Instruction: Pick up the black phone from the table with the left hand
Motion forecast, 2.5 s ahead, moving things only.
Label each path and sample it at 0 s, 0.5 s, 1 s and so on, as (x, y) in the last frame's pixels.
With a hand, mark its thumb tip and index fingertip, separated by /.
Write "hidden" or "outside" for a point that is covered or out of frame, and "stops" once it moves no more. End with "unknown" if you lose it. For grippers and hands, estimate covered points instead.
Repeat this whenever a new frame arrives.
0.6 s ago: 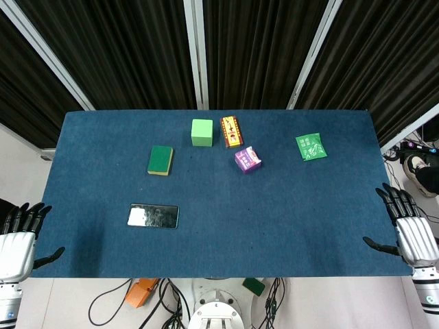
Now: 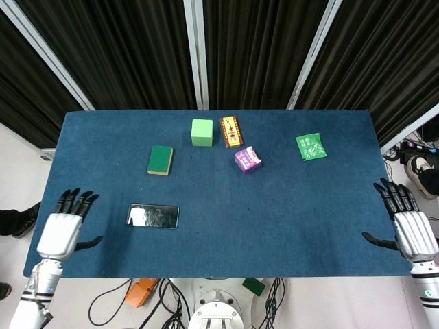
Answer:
left robot hand: (102, 237)/(97, 196) (148, 232)/(152, 198) (151, 233)/(150, 193) (154, 229)/(151, 195) (151, 226)/(151, 196) (152, 226)/(156, 201)

